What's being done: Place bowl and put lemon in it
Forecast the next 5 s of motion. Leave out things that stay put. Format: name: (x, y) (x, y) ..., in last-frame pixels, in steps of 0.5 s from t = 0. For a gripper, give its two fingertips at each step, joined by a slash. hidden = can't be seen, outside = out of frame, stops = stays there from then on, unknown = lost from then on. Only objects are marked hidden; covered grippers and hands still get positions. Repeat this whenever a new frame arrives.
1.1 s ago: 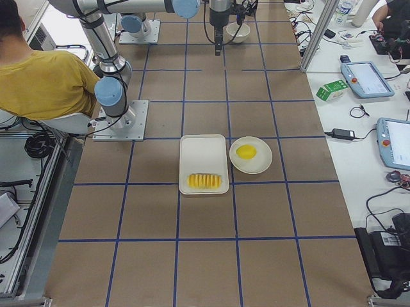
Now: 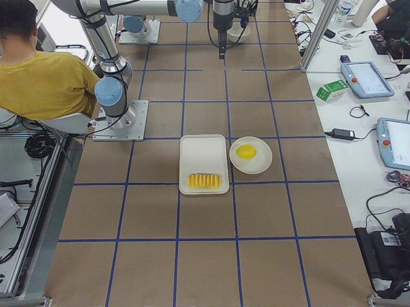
white bowl: (238, 33) hidden hidden hidden (238, 33) (240, 35) (237, 43) (230, 56) (227, 63) stops
yellow lemon: (246, 152) (246, 152) (246, 152) (246, 152) (246, 152) (246, 152) (246, 151) (246, 148) (245, 131) (242, 105) (238, 78)
left gripper: (222, 59)/(222, 55) (227, 87)/(228, 82) (236, 113)/(236, 107) (246, 138)/(246, 131) (251, 153)/(251, 145) (252, 157)/(251, 149) (252, 158)/(251, 149) (252, 155)/(251, 147) (251, 137)/(250, 129) (247, 110)/(246, 103) (243, 84)/(242, 77)
right gripper: (243, 28)/(243, 25) (238, 29)/(239, 26) (236, 30)/(237, 27) (236, 30)/(237, 28) (236, 31)/(238, 29) (238, 32)/(239, 31) (234, 40)/(236, 38) (227, 52)/(228, 50) (225, 58)/(226, 56) (230, 49)/(231, 46) (235, 36)/(236, 34)

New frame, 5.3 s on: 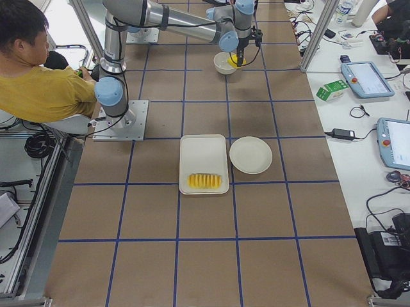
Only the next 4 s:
yellow lemon: (236, 61) (231, 59) (226, 59) (225, 62) stops
left gripper: (240, 67)/(240, 60) (235, 65)/(235, 58) (230, 64)/(230, 57) (229, 66)/(229, 60) (229, 68)/(229, 62) (231, 64)/(231, 58) (228, 60)/(229, 54) (222, 59)/(222, 54) (218, 59)/(218, 54)

